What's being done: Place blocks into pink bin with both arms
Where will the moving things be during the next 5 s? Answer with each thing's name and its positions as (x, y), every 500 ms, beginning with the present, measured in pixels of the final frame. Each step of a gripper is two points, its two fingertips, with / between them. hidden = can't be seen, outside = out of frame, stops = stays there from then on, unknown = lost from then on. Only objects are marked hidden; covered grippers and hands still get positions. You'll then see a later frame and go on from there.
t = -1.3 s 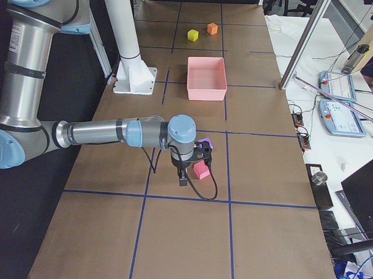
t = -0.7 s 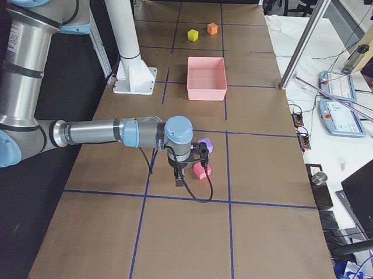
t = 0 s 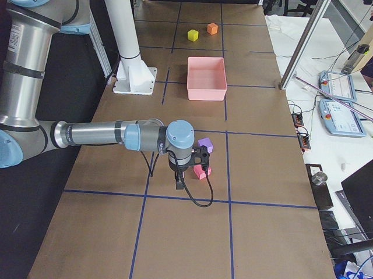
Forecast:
pinkish-red cube: (202, 170) (202, 170) (202, 170) (202, 170) (202, 170) (202, 170) (203, 152) (205, 135) (205, 118) (203, 104) (200, 90)
robot's right gripper: (179, 165)/(180, 185) (186, 158)/(189, 177) (193, 147)/(201, 163) (196, 148)/(205, 161) (200, 159)/(210, 173) (199, 161)/(207, 175) (197, 163)/(204, 173) (202, 141)/(208, 149) (201, 108)/(207, 116) (195, 79)/(198, 87) (194, 73)/(194, 84)

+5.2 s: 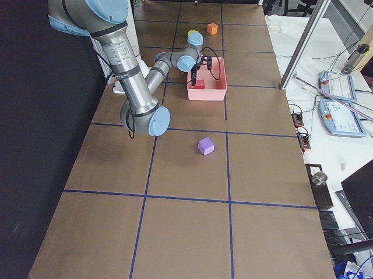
yellow cube: (193, 35) hidden hidden hidden hidden (194, 37) (196, 39) (201, 43) (208, 53) (214, 68) (217, 73)
robot's left gripper: (199, 4)/(196, 6) (200, 16)/(195, 19) (200, 26)/(195, 30) (197, 29)/(192, 34) (195, 31)/(190, 36) (195, 34)/(191, 38) (197, 39)/(196, 42) (202, 44)/(202, 45) (206, 51)/(206, 51) (208, 57)/(208, 60) (208, 58)/(208, 61)
robot's right gripper: (193, 74)/(193, 85) (193, 74)/(193, 85) (193, 77)/(192, 90) (194, 80)/(193, 93) (195, 81)/(193, 94) (196, 86)/(194, 99) (194, 101)/(194, 115) (197, 115)/(199, 128) (199, 125)/(202, 138) (204, 137)/(211, 150) (206, 133)/(214, 146)

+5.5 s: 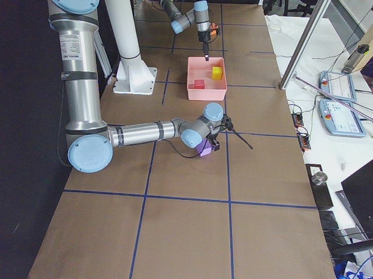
purple cube: (204, 147) (204, 147) (204, 140) (205, 111) (204, 84) (201, 80) (202, 78) (205, 83) (209, 89) stops
robot's left gripper: (208, 58)/(208, 61) (207, 58)/(207, 61) (208, 51)/(207, 53) (213, 38)/(210, 41) (217, 25)/(213, 28) (220, 21)/(215, 25) (221, 20)/(216, 24) (223, 18)/(217, 23) (224, 18)/(217, 22) (219, 22)/(212, 25) (216, 25)/(209, 27)
robot's right gripper: (206, 134)/(213, 148) (204, 138)/(210, 151) (203, 138)/(207, 147) (207, 105)/(210, 114) (205, 74)/(206, 82) (202, 71)/(202, 79) (205, 74)/(204, 82) (207, 72)/(207, 84) (209, 69)/(208, 82) (208, 70)/(206, 82) (206, 70)/(204, 83)

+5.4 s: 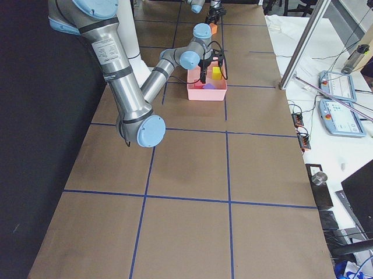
orange cube: (212, 28) (212, 29) (210, 35) (207, 44) (206, 51) hidden hidden hidden (205, 73) stops
robot's left gripper: (214, 27)/(207, 30) (213, 28)/(206, 31) (214, 30)/(210, 32) (212, 38)/(210, 39) (202, 54)/(201, 55) (199, 52)/(197, 53) (206, 34)/(204, 35) (205, 16)/(200, 18) outside/(203, 3) outside outside
robot's right gripper: (206, 70)/(204, 83) (205, 71)/(204, 83) (202, 74)/(200, 87) (202, 81)/(201, 94) (202, 83)/(201, 97) (203, 87)/(202, 101) (205, 104)/(206, 118) (208, 137)/(211, 153) (205, 166)/(210, 185) (201, 172)/(205, 192) (198, 168)/(202, 187)

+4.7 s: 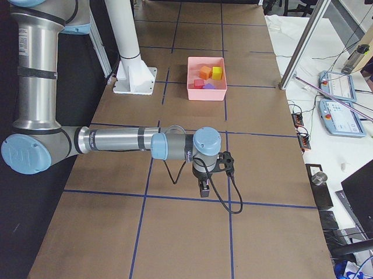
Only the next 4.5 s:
robot's right gripper: (199, 172)/(203, 192) (198, 162)/(203, 181) (199, 161)/(203, 180) (195, 168)/(198, 189) (196, 170)/(199, 190) (192, 173)/(194, 193) stops

